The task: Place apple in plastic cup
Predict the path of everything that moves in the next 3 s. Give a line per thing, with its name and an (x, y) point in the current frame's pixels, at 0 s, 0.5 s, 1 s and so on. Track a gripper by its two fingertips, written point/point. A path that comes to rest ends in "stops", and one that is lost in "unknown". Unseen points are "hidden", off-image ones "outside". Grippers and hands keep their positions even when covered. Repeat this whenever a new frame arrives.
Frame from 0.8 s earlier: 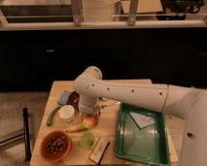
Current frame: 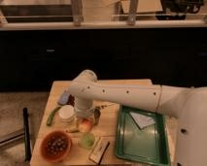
red-yellow apple: (86, 125) (84, 127) (84, 128) (86, 129) (88, 132) (88, 136) (88, 139)
robot's right gripper: (84, 125)/(82, 125) (83, 126)/(81, 127) (83, 127)/(81, 128) (86, 128)/(79, 130) (96, 129)/(75, 134) (96, 131)/(72, 138) (95, 131)/(72, 138)

